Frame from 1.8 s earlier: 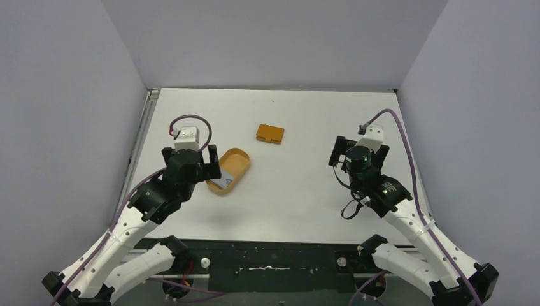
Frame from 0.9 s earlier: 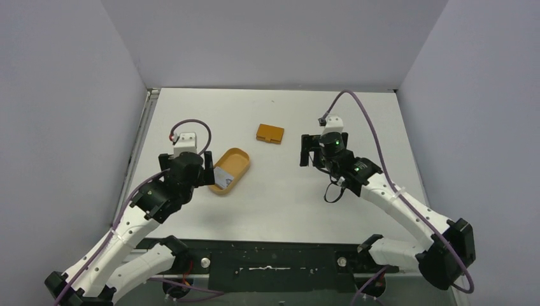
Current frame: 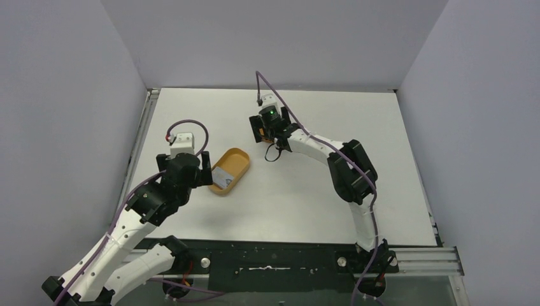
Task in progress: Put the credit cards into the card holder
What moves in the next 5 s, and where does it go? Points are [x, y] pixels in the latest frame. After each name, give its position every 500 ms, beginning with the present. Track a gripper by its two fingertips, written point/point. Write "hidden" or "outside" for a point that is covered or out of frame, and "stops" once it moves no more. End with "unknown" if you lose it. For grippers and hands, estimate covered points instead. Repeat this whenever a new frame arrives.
orange card holder: [270, 134] [270, 134] [272, 138] hidden hidden [294, 151] [294, 151] hidden [305, 163] [293, 160] [278, 157]
robot's left gripper: [180, 170]/[206, 169] [180, 170]/[206, 169] [180, 170]/[206, 169] [180, 170]/[206, 169] [181, 171]/[206, 169] [182, 171]/[207, 170] [182, 171]/[207, 169] [182, 170]/[207, 169] [183, 171]/[207, 169] [184, 170]/[209, 169] [213, 165]/[234, 171]
robot's right gripper: [260, 132]/[280, 126] [257, 139]/[276, 130] [264, 138]/[278, 133] [281, 146]/[288, 144] [285, 157]/[304, 153] [292, 156]/[310, 150] [290, 154]/[302, 149] [302, 158]/[305, 157] [306, 163]/[306, 163] [286, 162]/[287, 162] [278, 164]/[278, 164]

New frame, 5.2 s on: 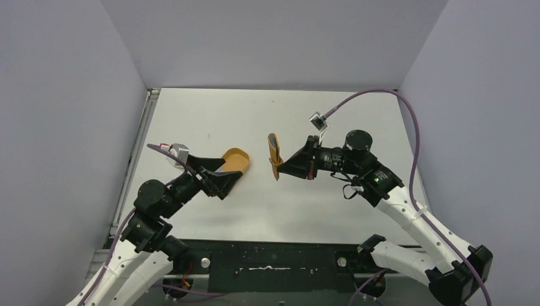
orange card holder: [274, 156] [278, 165] [277, 164] [273, 167] [272, 170] [265, 173] [273, 191] [274, 191] stops
robot's left gripper: [226, 160]/[242, 171] [249, 144]/[248, 158] [269, 151]/[259, 172] [275, 159]/[266, 176] [269, 170]/[269, 170] [257, 165]/[257, 165] [272, 190]/[272, 190] [275, 189]/[275, 189] [267, 193]/[274, 192] [258, 191]/[268, 190] [268, 190]/[269, 189]
robot's right gripper: [278, 168]/[278, 168] [286, 178]/[286, 178] [285, 179]/[285, 179] [282, 181]/[282, 181] [288, 191]/[283, 179] [295, 173]/[312, 161] [316, 175]/[340, 176] [319, 177]/[344, 178] [315, 179]/[339, 179] [298, 187]/[319, 183] [276, 191]/[288, 187]

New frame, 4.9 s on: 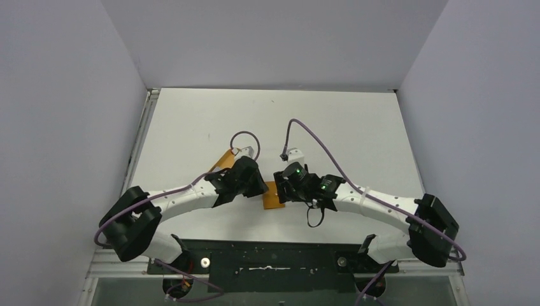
robot's left gripper: [267, 189]/[268, 189] [268, 190]/[268, 190] [269, 192]/[269, 192] [269, 192]/[269, 192] [264, 193]/[268, 191] [241, 191]/[260, 182] [239, 190]/[255, 182] [245, 197]/[263, 190] [267, 192]/[268, 192] stops
robot's right gripper: [279, 193]/[293, 188] [273, 190]/[281, 187] [274, 194]/[282, 191] [272, 195]/[282, 191] [271, 190]/[285, 186] [273, 180]/[297, 173] [274, 184]/[296, 179] [273, 185]/[295, 179] [277, 189]/[289, 186] [271, 191]/[281, 189] [272, 194]/[282, 192]

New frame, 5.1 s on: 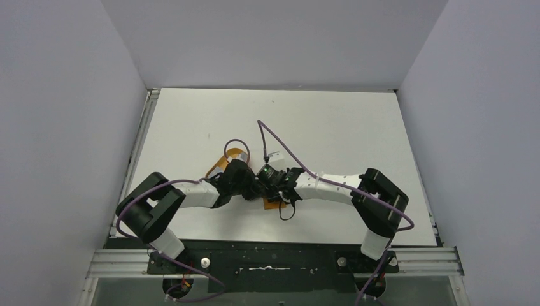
robot's right gripper: [273, 195]/[283, 193] [277, 194]/[283, 192] [279, 193]/[281, 192] [282, 192]/[283, 191] [275, 190]/[283, 187] [277, 192]/[284, 189] [280, 190]/[282, 189] [282, 189]/[284, 189] [296, 188]/[303, 187] [285, 188]/[301, 187] [289, 188]/[298, 188]

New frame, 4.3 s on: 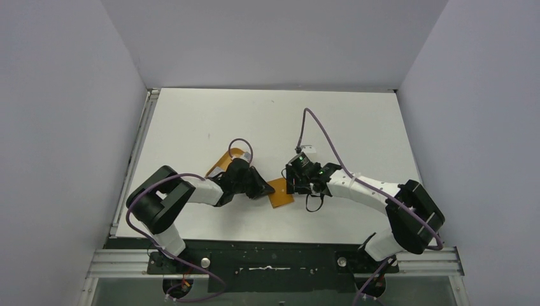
orange card holder: [280, 193] [280, 193] [279, 193] [283, 192] [292, 191] [294, 190] [294, 190] [287, 193] stops
robot's left gripper: [274, 190]/[274, 190] [274, 190]/[274, 190] [274, 190]/[274, 190] [268, 194]/[279, 188] [272, 194]/[287, 190] [284, 188]/[293, 186] [289, 190]/[290, 190] [278, 195]/[278, 195] [275, 196]/[278, 196] [277, 196]/[277, 196] [273, 198]/[273, 198]
robot's right gripper: [290, 189]/[306, 188] [284, 188]/[298, 187] [295, 187]/[295, 187] [298, 182]/[299, 182] [304, 191]/[304, 191] [302, 190]/[303, 190] [303, 189]/[304, 189] [307, 191]/[307, 191] [308, 194]/[309, 194] [312, 195]/[313, 195] [311, 196]/[321, 196]

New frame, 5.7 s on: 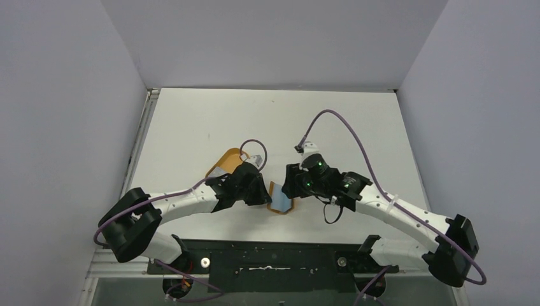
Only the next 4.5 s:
robot's right gripper: [284, 189]/[294, 186] [280, 194]/[286, 194] [284, 197]/[288, 197] [286, 197]/[289, 197] [286, 196]/[290, 196] [285, 195]/[297, 196] [277, 199]/[292, 198] [281, 200]/[290, 199] [291, 197]/[299, 197] [287, 195]/[296, 197]

